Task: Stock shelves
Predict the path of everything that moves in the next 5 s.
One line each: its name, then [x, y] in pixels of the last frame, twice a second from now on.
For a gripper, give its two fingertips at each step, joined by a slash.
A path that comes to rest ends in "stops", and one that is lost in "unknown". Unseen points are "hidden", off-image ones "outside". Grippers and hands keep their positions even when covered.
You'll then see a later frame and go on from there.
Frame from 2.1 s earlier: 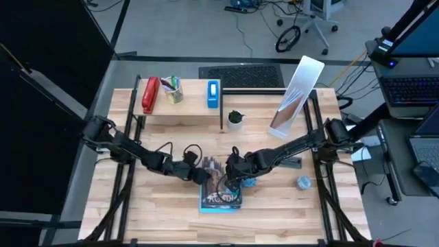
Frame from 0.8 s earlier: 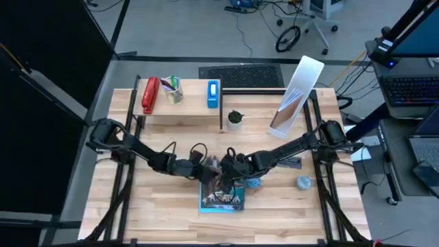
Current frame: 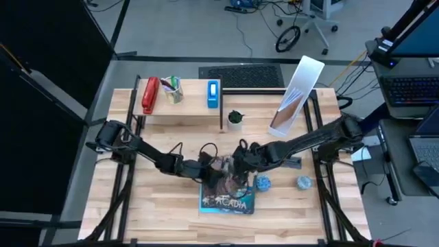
Acadia book: [233, 183] [250, 162] [266, 132] [278, 112] [282, 106] [285, 100] [288, 99] [289, 100] [288, 104] [287, 108] [287, 108]
left gripper: [228, 174]/[228, 177] [242, 156]/[241, 158] [258, 129]/[258, 131] [269, 110]/[269, 113] [273, 105]/[274, 107] [277, 100]/[278, 102] [280, 98]/[280, 101] [280, 99]/[281, 101] [277, 98]/[281, 102] [278, 101]/[283, 109] [280, 106]/[282, 117]
right gripper: [239, 183]/[243, 183] [257, 145]/[263, 136] [277, 124]/[282, 113] [289, 112]/[294, 99] [289, 114]/[294, 101] [289, 115]/[294, 103] [288, 117]/[293, 105] stops

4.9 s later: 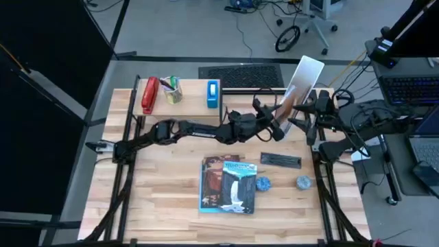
left gripper: [281, 105]/[283, 117] [276, 108]/[279, 119] [239, 105]/[244, 115] [214, 92]/[212, 100] [214, 97]/[211, 104] stops
right gripper: [288, 119]/[292, 107] [288, 120]/[292, 108] [287, 124]/[296, 110] [281, 121]/[293, 113] [280, 120]/[291, 116] [280, 121]/[291, 117] [279, 122]/[291, 119] [280, 121]/[291, 119] stops

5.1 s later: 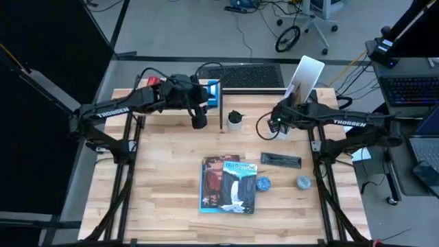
right gripper: [282, 119]/[292, 120] [283, 116]/[292, 117] [285, 121]/[293, 121] [287, 126]/[294, 126] [288, 124]/[295, 124] [288, 117]/[296, 117] [289, 115]/[298, 115] [290, 115]/[300, 115] [291, 115]/[300, 115] [293, 114]/[300, 114] [296, 112]/[299, 112]

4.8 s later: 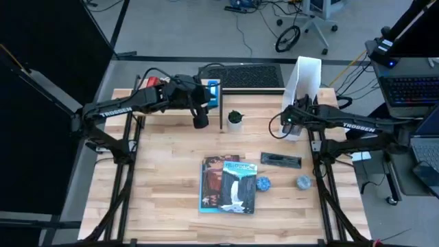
brown notebook: [294, 109] [300, 101] [300, 99] [301, 85] [301, 71] [288, 69] [265, 75] [246, 79] [245, 77] [243, 75] [241, 79]
left gripper: [215, 97]/[213, 104] [215, 97]/[213, 104] [215, 97]/[213, 104] [217, 96]/[214, 104] [218, 94]/[214, 103] [223, 91]/[220, 100] [230, 85]/[230, 96] [236, 80]/[237, 92] [235, 75]/[235, 86] [233, 70]/[234, 81] [233, 67]/[233, 78]
right gripper: [295, 114]/[298, 114] [298, 108]/[301, 108] [299, 112]/[302, 112] [304, 98]/[307, 97] [309, 83]/[312, 83] [300, 80]/[303, 79] [282, 85]/[284, 83] [267, 89]/[269, 87] [266, 94]/[269, 92] [266, 99]/[268, 97] [257, 107]/[259, 105]

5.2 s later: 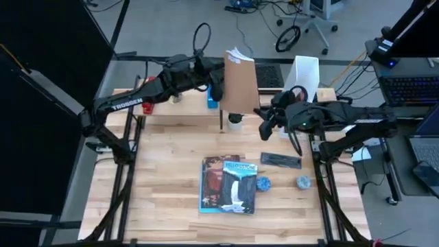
brown notebook: [239, 82] [240, 89] [251, 83] [291, 74] [299, 71] [303, 60] [306, 63] [298, 87] [297, 99] [299, 102] [299, 107]
right gripper: [253, 110]/[255, 108] [240, 108]/[242, 106] [256, 99]/[258, 97] [292, 90]/[295, 89] [299, 87]/[302, 87] [302, 75]/[305, 75] [303, 76]/[306, 76] [295, 96]/[297, 96] [293, 106]/[296, 106] [292, 107]/[297, 108] [288, 105]/[298, 107]

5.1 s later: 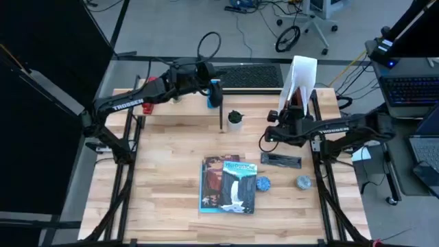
right gripper: [287, 105]/[298, 106] [283, 107]/[298, 108] [284, 108]/[297, 109] [285, 110]/[297, 109] [287, 109]/[298, 109] [288, 109]/[299, 108] [288, 108]/[299, 107] [288, 107]/[299, 106] [288, 106]/[298, 105] [286, 114]/[298, 113] [284, 115]/[296, 114]

